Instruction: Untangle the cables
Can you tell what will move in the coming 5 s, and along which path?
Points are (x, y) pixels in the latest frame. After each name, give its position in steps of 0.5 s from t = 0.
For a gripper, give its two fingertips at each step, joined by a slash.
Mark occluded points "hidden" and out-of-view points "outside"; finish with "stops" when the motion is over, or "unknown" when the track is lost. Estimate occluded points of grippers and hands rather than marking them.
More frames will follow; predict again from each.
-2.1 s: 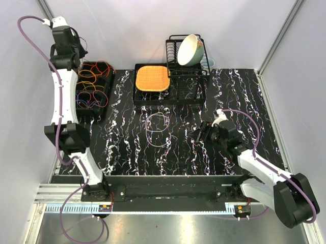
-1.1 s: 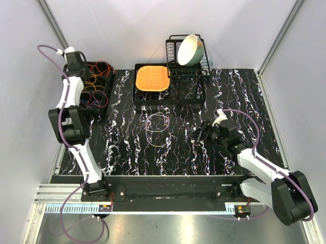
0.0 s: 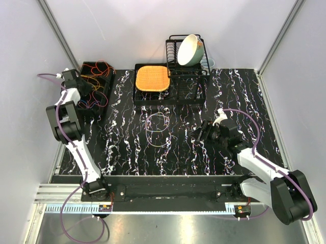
white cable: (157, 128) (157, 128) (157, 128) (157, 128) (157, 128) (157, 128) (157, 128) (158, 128) (158, 119) (160, 122) (162, 137)
robot's left gripper: (93, 88)/(93, 87) (85, 79)/(90, 72) (90, 72)/(101, 63) (122, 109)/(134, 107) (139, 126)/(150, 127) (143, 117)/(154, 121) (143, 118)/(151, 122) (148, 119)/(150, 120) (150, 116)/(150, 116) (147, 89)/(147, 89) (150, 132)/(150, 132)

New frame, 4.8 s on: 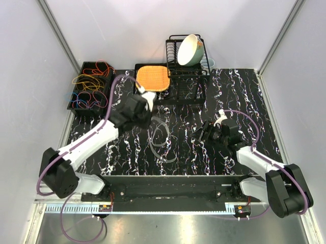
white cable: (160, 139) (164, 135) (170, 135) (175, 137) (180, 133) (182, 129) (172, 147) (171, 151) stops
robot's left gripper: (151, 123)/(151, 123) (154, 124)/(154, 124) (162, 124)/(162, 124) (167, 123)/(167, 123) (174, 118)/(174, 118) (174, 107)/(174, 107) (170, 128)/(170, 128) (158, 127)/(165, 129) (155, 138)/(168, 143) (150, 146)/(163, 148) (148, 144)/(162, 146)
robot's right gripper: (191, 135)/(199, 137) (190, 135)/(197, 137) (182, 124)/(186, 125) (177, 130)/(180, 131) (182, 124)/(187, 126) (185, 125)/(190, 128) (192, 125)/(199, 127) (192, 127)/(200, 129) (192, 132)/(200, 135) stops

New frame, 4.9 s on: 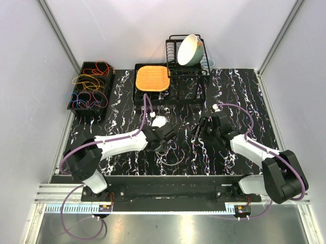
white cable: (170, 150) (170, 150) (170, 150) (169, 149) (141, 116) (116, 76) hidden hidden (86, 73) (88, 73) (90, 73)
robot's left gripper: (149, 145)/(161, 147) (154, 144)/(166, 146) (167, 147)/(173, 148) (170, 140)/(170, 140) (136, 90)/(136, 90) (108, 50)/(108, 50) (88, 31)/(88, 31) (87, 36)/(87, 36) (94, 51)/(94, 51) (96, 72)/(96, 72) (100, 74)/(101, 73)

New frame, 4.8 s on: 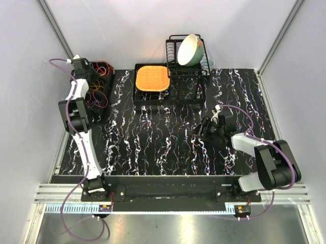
robot's left gripper: (99, 76)/(99, 76) (99, 75)/(101, 73) (93, 65)/(101, 55) (97, 69)/(107, 59) (95, 109)/(110, 103) (98, 120)/(114, 118) stops
robot's right gripper: (191, 133)/(197, 135) (191, 132)/(196, 135) (191, 133)/(197, 136) (191, 133)/(197, 136) (191, 132)/(198, 136) (191, 133)/(198, 136) (191, 132)/(199, 136) (191, 132)/(199, 136) (205, 112)/(218, 117) (233, 117)/(248, 124) (229, 111)/(245, 115)

